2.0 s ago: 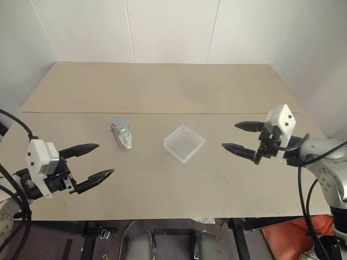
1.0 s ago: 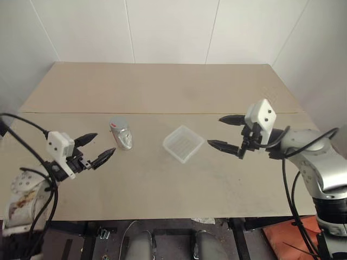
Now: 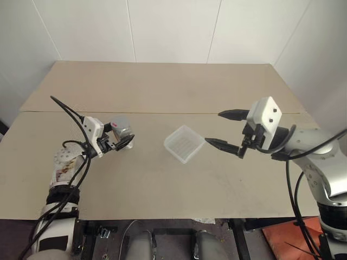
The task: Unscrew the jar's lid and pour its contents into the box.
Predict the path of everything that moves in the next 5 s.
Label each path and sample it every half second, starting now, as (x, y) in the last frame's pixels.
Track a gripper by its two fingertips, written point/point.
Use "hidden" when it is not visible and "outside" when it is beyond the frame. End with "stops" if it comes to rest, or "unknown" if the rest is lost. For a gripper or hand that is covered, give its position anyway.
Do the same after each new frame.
silver jar: (123, 136) (123, 137) (124, 132) (142, 131) (146, 136) (144, 141) (139, 136) (143, 133) (137, 135) (130, 137) (140, 133)
gray lid with red mark: (119, 123) (120, 124) (120, 116) (139, 113) (143, 118) (142, 124) (137, 119) (141, 116) (134, 118) (127, 120) (137, 116)
left gripper: (119, 123)/(134, 135) (125, 124)/(137, 132) (138, 118)/(143, 130) (158, 119)/(160, 132) (163, 127)/(164, 141) (162, 136)/(163, 150) (157, 126)/(159, 140) (162, 122)/(162, 136) (157, 125)/(156, 139) (150, 126)/(149, 141) (159, 122)/(159, 137)
right gripper: (217, 114)/(204, 139) (213, 112)/(199, 138) (184, 99)/(172, 127) (148, 98)/(136, 121) (138, 107)/(134, 128) (137, 111)/(140, 136) (147, 102)/(139, 129) (141, 99)/(126, 124) (156, 96)/(140, 117) (170, 90)/(156, 112) (142, 92)/(130, 120)

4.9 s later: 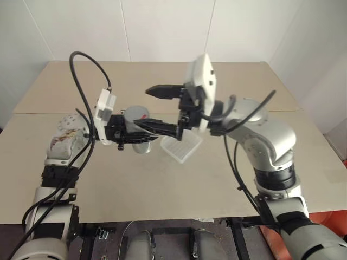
silver jar: (139, 133) (142, 133) (129, 138) (139, 133) (141, 132) (140, 132) (140, 131) (141, 131) (141, 132) (140, 133) (135, 127)
gray lid with red mark: (137, 116) (140, 115) (126, 121) (136, 116) (139, 115) (137, 114) (137, 113) (138, 113) (138, 115) (138, 110) (213, 112)
left gripper: (158, 122)/(159, 137) (160, 121)/(161, 135) (149, 128)/(148, 141) (157, 123)/(158, 136) (159, 121)/(161, 135) (159, 121)/(159, 135) (159, 120)/(160, 135) (160, 120)/(160, 134) (160, 122)/(160, 137) (159, 123)/(160, 138) (153, 117)/(155, 131)
right gripper: (145, 92)/(133, 121) (133, 93)/(119, 118) (179, 89)/(165, 109) (157, 89)/(145, 115) (145, 93)/(132, 119) (139, 97)/(127, 121) (140, 96)/(128, 121) (142, 94)/(130, 121) (136, 100)/(124, 126) (133, 100)/(124, 118) (210, 105)/(201, 113)

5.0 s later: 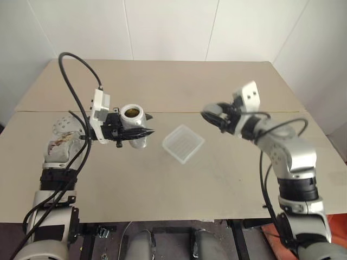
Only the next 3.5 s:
silver jar: (135, 127) (141, 114) (170, 103) (176, 106) (159, 89) (141, 118) (142, 130) (143, 132)
gray lid with red mark: (213, 112) (224, 143) stops
left gripper: (153, 117)/(155, 131) (150, 106)/(158, 113) (182, 98)/(188, 99) (187, 103)/(193, 104) (165, 82)/(173, 79) (141, 108)/(154, 111) (139, 120)/(156, 126) (126, 138)/(144, 152)
right gripper: (210, 105)/(201, 113) (221, 138)/(213, 143) (207, 131)/(198, 147) (205, 133)/(197, 152) (206, 135)/(197, 155) (206, 128)/(196, 146) (204, 126)/(192, 142) (212, 130)/(198, 145)

